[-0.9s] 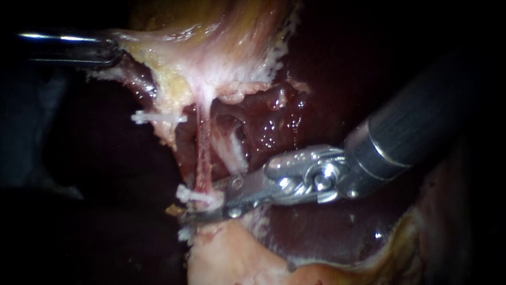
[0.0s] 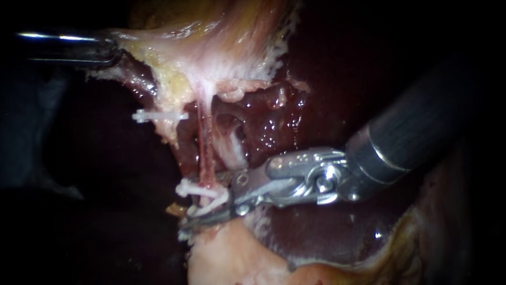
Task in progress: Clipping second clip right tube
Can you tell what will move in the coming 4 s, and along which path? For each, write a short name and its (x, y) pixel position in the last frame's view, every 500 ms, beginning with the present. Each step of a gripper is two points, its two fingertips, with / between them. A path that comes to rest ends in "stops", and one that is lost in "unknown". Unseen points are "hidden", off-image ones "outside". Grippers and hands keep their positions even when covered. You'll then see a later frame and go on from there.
white surgical clip: (197, 190) (201, 188) (195, 191) (186, 194) (185, 196) (181, 210) (181, 215) (182, 213) (183, 209)
white surgical clip: (211, 199) (220, 187) (216, 184) (202, 189) (198, 194) (196, 209) (196, 211) (197, 207) (198, 203)
thin red tube: (206, 149) (209, 146) (205, 146) (198, 147) (197, 150) (194, 160) (195, 163) (197, 160) (198, 155)
right gripper: (181, 226)/(192, 187) (188, 214)/(198, 170) (181, 210)/(189, 168) (166, 214)/(171, 174) (161, 219)/(167, 178) (157, 238)/(160, 193) (158, 237)/(159, 201) (158, 223)/(158, 201) (157, 209)/(157, 198)

